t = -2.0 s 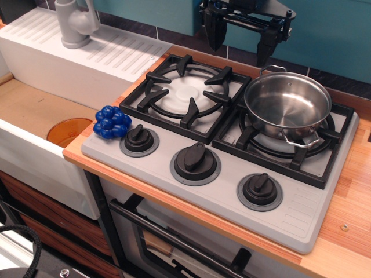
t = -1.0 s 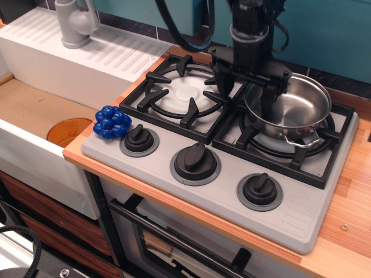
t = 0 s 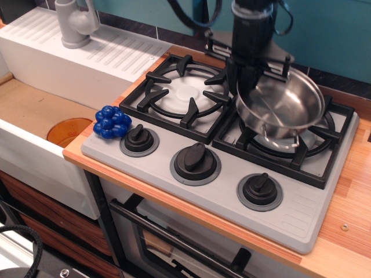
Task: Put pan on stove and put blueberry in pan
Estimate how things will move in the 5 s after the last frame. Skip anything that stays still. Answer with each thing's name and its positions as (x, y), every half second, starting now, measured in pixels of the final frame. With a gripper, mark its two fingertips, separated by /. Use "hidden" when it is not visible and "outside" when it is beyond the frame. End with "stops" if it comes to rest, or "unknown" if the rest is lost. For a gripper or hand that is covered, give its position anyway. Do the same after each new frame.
silver two-handled pan: (280, 104) (274, 58) (211, 8) (199, 33) (188, 58) (186, 72) (190, 76) stops
black robot gripper: (234, 95)/(243, 98) (227, 46)/(237, 50) outside outside (147, 68)/(155, 72) (149, 71)/(160, 76) (150, 62)/(168, 70) (148, 36)/(177, 48) (144, 20)/(179, 34) (118, 17)/(153, 38) (104, 41)/(138, 64)

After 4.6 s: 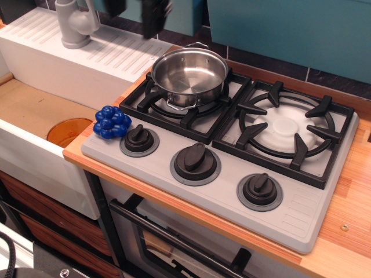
blue toy blueberry cluster: (112, 122) (112, 122) (112, 122) (112, 122) (109, 118) (103, 107) (97, 97) (106, 38) (126, 18) (156, 41) (185, 64)
black robot gripper: (112, 17)/(147, 38) (102, 47)/(136, 70) (93, 72)/(127, 96) (88, 91)/(121, 115) (85, 104)/(116, 125) (82, 103)/(110, 121) (79, 101)/(105, 118) (86, 40)/(115, 57) (105, 16)/(136, 33) (132, 27)/(164, 46) (158, 38)/(192, 59)

